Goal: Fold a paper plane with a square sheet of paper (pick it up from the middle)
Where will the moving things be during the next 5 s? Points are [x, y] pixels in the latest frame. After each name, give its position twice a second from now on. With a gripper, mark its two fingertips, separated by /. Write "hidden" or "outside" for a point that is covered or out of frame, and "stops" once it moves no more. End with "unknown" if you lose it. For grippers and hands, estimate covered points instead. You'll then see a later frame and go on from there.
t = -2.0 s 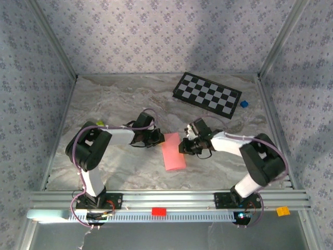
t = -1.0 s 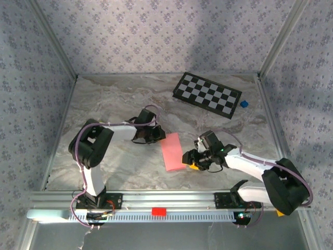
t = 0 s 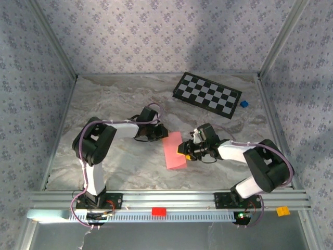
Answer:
robot's left gripper: [166, 137]/[168, 136] [165, 133]/[171, 131] [153, 129]/[161, 129] [144, 141]/[152, 141] [143, 144]/[150, 144] [150, 151]/[159, 152] [169, 155]/[177, 162] [172, 155]/[180, 165] [172, 156]/[177, 161] [174, 158]/[174, 158] [171, 155]/[171, 155]
robot's right gripper: [177, 152]/[181, 155] [178, 151]/[180, 152] [175, 149]/[176, 150] [176, 146]/[178, 147] [175, 145]/[175, 145] [175, 144]/[177, 145] [176, 145]/[177, 145] [176, 145]/[177, 145] [177, 145]/[177, 146] [177, 144]/[178, 145] [189, 140]/[193, 144]

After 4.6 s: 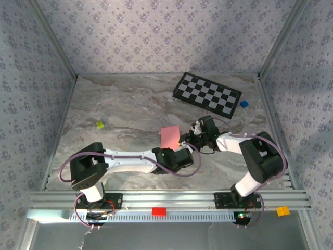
robot's left gripper: [175, 158]/[175, 158] [171, 155]/[171, 155] [168, 153]/[168, 153] [169, 153]/[169, 153] [171, 152]/[171, 152] [168, 150]/[168, 150] [165, 151]/[165, 151] stops
robot's right gripper: [178, 143]/[180, 145] [189, 142]/[193, 145] [181, 157]/[182, 157] [178, 157]/[178, 157] stops

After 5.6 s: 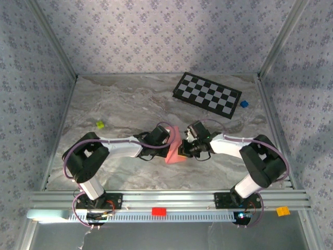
robot's right gripper: [178, 154]/[179, 154] [179, 155]/[179, 155] [179, 155]/[179, 155] [179, 155]/[179, 155] [179, 154]/[179, 154] [180, 155]/[180, 155] [179, 155]/[180, 155] [180, 155]/[180, 155] [179, 155]/[180, 155] [180, 147]/[181, 147] [176, 147]/[176, 147]

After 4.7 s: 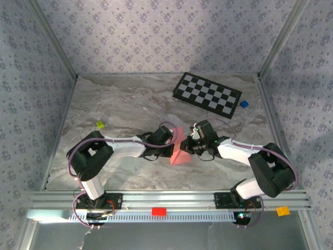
robot's left gripper: [171, 152]/[171, 152] [171, 152]/[171, 152] [171, 152]/[171, 152] [171, 152]/[171, 152] [171, 152]/[171, 152] [171, 152]/[171, 152] [172, 152]/[172, 152] [171, 152]/[172, 152] [171, 146]/[173, 146] [179, 155]/[179, 155] [178, 160]/[178, 160]
robot's right gripper: [180, 148]/[180, 148] [175, 149]/[175, 149] [176, 151]/[176, 151] [181, 147]/[182, 147] [182, 142]/[182, 142] [187, 141]/[187, 141] [180, 146]/[180, 146] [179, 150]/[179, 150] stops

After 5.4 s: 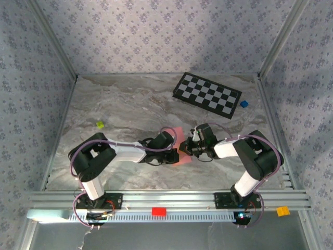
robot's left gripper: [178, 160]/[178, 160] [178, 157]/[178, 157] [178, 162]/[178, 162] [176, 165]/[176, 164] [173, 165]/[174, 164] [172, 154]/[173, 154] [175, 157]/[175, 157] [176, 159]/[176, 159] [176, 159]/[176, 159] [175, 159]/[175, 159] [178, 154]/[178, 154]
robot's right gripper: [179, 149]/[179, 149] [179, 149]/[179, 149] [179, 149]/[179, 149] [179, 149]/[180, 149] [179, 149]/[179, 150] [180, 151]/[180, 151] [180, 151]/[180, 151] [180, 153]/[180, 153] [187, 149]/[187, 149] [185, 150]/[185, 150] [184, 150]/[184, 150]

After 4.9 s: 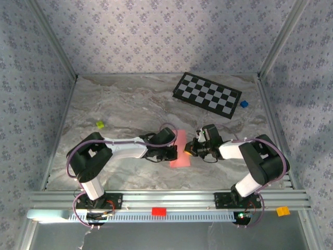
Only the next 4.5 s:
robot's left gripper: [176, 157]/[176, 157] [179, 158]/[179, 158] [177, 160]/[178, 160] [173, 162]/[174, 162] [173, 158]/[173, 158] [173, 158]/[173, 158] [170, 157]/[172, 157] [173, 149]/[174, 149] [171, 154]/[171, 154] [171, 154]/[171, 154]
robot's right gripper: [184, 150]/[184, 150] [184, 150]/[184, 150] [184, 150]/[184, 150] [184, 150]/[184, 150] [184, 149]/[184, 149] [184, 148]/[185, 149] [189, 140]/[190, 140] [189, 152]/[192, 154] [185, 158]/[189, 160] [182, 159]/[187, 161]

